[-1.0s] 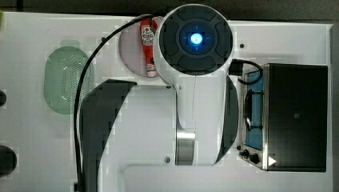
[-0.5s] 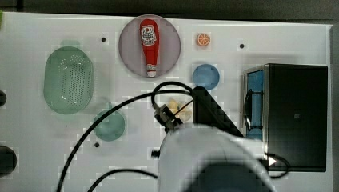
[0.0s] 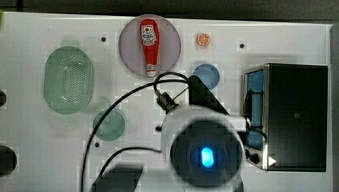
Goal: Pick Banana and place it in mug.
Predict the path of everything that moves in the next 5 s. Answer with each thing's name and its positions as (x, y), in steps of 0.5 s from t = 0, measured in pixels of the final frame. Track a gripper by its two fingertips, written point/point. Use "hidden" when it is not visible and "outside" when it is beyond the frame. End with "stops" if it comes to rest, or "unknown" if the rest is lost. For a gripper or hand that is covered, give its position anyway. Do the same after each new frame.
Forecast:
yellow peeled toy banana: hidden hidden (180, 111) (180, 111) (178, 112) hidden hidden hidden hidden (107, 143) (97, 138)
gripper: (194, 134)/(170, 106) (188, 138)/(169, 120) (192, 122)/(170, 113) (194, 117)/(174, 110) (189, 121)/(170, 116) (183, 117)/(174, 115) (189, 115)/(179, 113) (193, 121)/(181, 117) (161, 121)/(149, 117) (101, 140)/(89, 135) (91, 133)/(80, 128)

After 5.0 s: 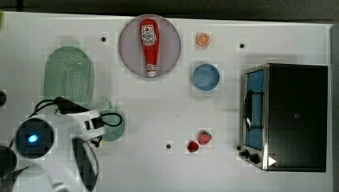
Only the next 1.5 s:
gripper: (92, 131)/(82, 126) (112, 137)/(95, 126) (113, 131)/(90, 117) (127, 126)/(102, 105)

